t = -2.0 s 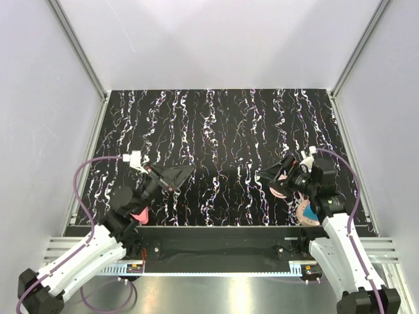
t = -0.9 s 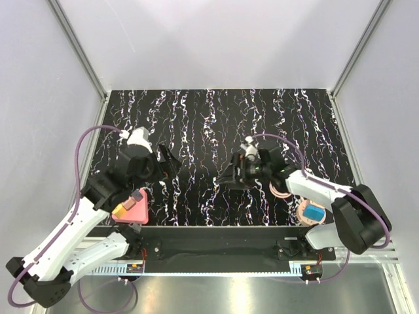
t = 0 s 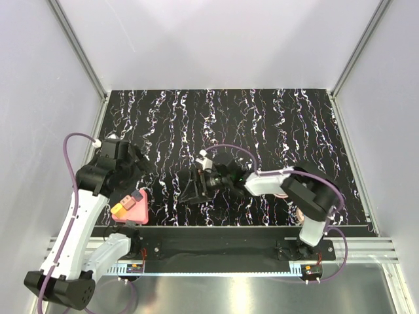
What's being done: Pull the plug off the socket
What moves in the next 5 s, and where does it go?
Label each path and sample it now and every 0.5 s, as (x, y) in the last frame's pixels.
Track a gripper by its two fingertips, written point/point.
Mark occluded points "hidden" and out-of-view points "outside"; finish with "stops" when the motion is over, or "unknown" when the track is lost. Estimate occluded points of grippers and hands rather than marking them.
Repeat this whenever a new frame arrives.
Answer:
pink triangular socket: (133, 209) (133, 209) (133, 209) (138, 207) (148, 205) (159, 205) (169, 200) (171, 202) (172, 204) (174, 205) (176, 205)
dark grey plug: (137, 196) (137, 196) (137, 196) (142, 194) (151, 192) (162, 191) (172, 187) (174, 188) (175, 189) stops
dusty pink plug: (128, 203) (128, 203) (128, 203) (133, 201) (142, 198) (153, 198) (164, 194) (165, 195) (167, 197) (169, 198) (171, 197)
yellow plug: (118, 211) (118, 211) (118, 211) (123, 209) (133, 206) (144, 206) (155, 202) (157, 203) (159, 205) (161, 207) (163, 207)
robot's left gripper: (134, 183)/(153, 170) (141, 179)/(159, 170) (141, 185)/(159, 175) (135, 185)/(153, 173) (138, 182)/(156, 175) (151, 176)/(167, 173) (160, 177)/(173, 179) (165, 176)/(178, 180) (167, 181)/(182, 186) (171, 183)/(183, 187) (175, 187)/(184, 190)
robot's right gripper: (180, 200)/(191, 202) (156, 207)/(163, 210) (146, 209)/(153, 212) (142, 211)/(146, 213) (147, 210)/(151, 212) (169, 208)/(173, 209) (179, 203)/(183, 205) (180, 204)/(184, 206) (183, 205)/(187, 207) (185, 205)/(189, 207) (187, 204)/(190, 206)

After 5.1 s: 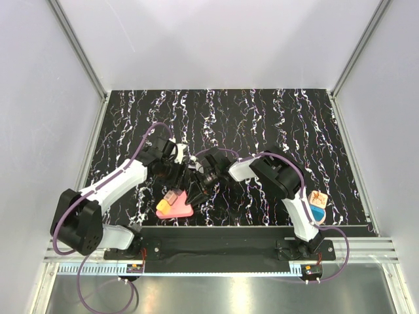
dark grey plug: (178, 190) (178, 190) (178, 190) (178, 190) (178, 190) (175, 190) (174, 183) (149, 178) (127, 190) hidden hidden
robot's left gripper: (175, 187)/(184, 190) (177, 187)/(182, 189) (175, 188)/(186, 191) (176, 190)/(182, 191) (177, 190)/(182, 192) (174, 190)/(179, 192) (175, 182)/(181, 183) (150, 169)/(156, 167) (121, 195)/(124, 189) (103, 211)/(105, 204) (103, 215)/(105, 208)

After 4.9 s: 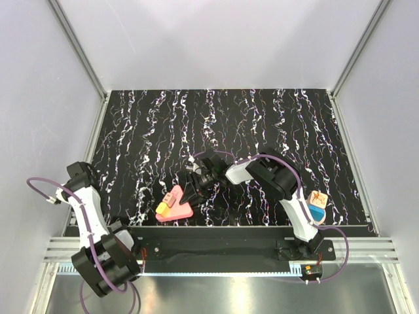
pink triangular socket: (175, 206) (175, 206) (175, 206) (175, 206) (175, 206) (175, 206) (179, 206) (184, 205) stops
dusty pink plug: (169, 200) (169, 200) (169, 200) (169, 200) (169, 200) (169, 200) (172, 200) (177, 199) stops
yellow plug: (162, 209) (162, 209) (162, 209) (162, 209) (162, 209) (163, 210) (167, 209) (172, 208) stops
robot's left gripper: (103, 215)/(105, 208) (103, 215)/(104, 208) (98, 220)/(103, 200) (109, 190)/(118, 170) (160, 177)/(174, 171) (171, 185)/(187, 186) (170, 190)/(185, 192) (172, 196)/(184, 197) (174, 196)/(185, 198) stops
robot's right gripper: (182, 204)/(186, 207) (182, 204)/(186, 207) (182, 204)/(186, 207) (182, 204)/(186, 207) (182, 204)/(186, 207) (182, 204)/(186, 207) (185, 204)/(189, 207) (190, 202)/(194, 204) stops

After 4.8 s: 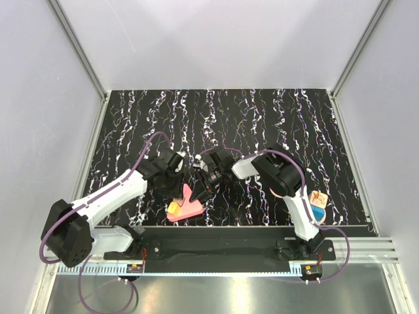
dusty pink plug: (179, 199) (179, 199) (177, 198) (177, 193) (177, 186) (151, 183) (126, 184) (121, 186) (116, 186) (115, 186) hidden
robot's left gripper: (177, 197)/(183, 198) (177, 197)/(183, 198) (176, 197)/(182, 198) (172, 194)/(178, 195) (174, 182)/(180, 183) (144, 170)/(149, 168) (123, 188)/(125, 183) (117, 189)/(119, 183) (110, 188)/(113, 183) (110, 188)/(113, 183) (104, 194)/(112, 178)

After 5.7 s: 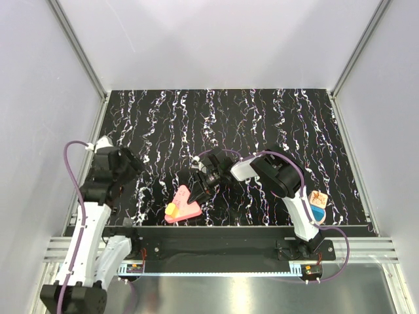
yellow plug: (172, 210) (172, 210) (172, 210) (172, 210) (172, 210) (172, 210) hidden hidden hidden (145, 186) (134, 179)
robot's left gripper: (129, 175)/(143, 165) (150, 191)/(163, 184) (162, 200)/(179, 195) (171, 204)/(188, 202) (161, 209)/(177, 205) (167, 210)/(178, 208) (169, 211)/(176, 210) (169, 208)/(175, 208) (168, 195)/(174, 194) (139, 182)/(145, 179) (119, 174)/(125, 170)

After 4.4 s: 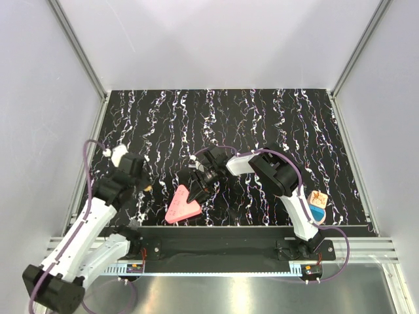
pink triangular socket: (183, 206) (183, 206) (183, 206) (183, 206) (183, 206) (183, 206) (181, 206) (161, 201) (152, 197) stops
yellow plug: (147, 186) (135, 180) (124, 173) (117, 171) (117, 169) (115, 166) (115, 166) hidden hidden hidden hidden
robot's left gripper: (141, 184)/(147, 180) (119, 174)/(125, 170) (115, 167)/(122, 164) (114, 170)/(119, 167) (113, 168)/(118, 165) (108, 172)/(121, 163) (106, 167)/(121, 156) (137, 165)/(152, 156) (142, 173)/(158, 166) (143, 175)/(158, 170) (153, 171)/(166, 168)
robot's right gripper: (189, 204)/(193, 206) (190, 204)/(193, 206) (190, 204)/(193, 206) (190, 204)/(193, 206) (189, 204)/(193, 206) (189, 204)/(193, 206) (187, 203)/(191, 205) (168, 198)/(173, 201) (157, 193)/(162, 197) (161, 188)/(176, 194) (211, 181)/(229, 186)

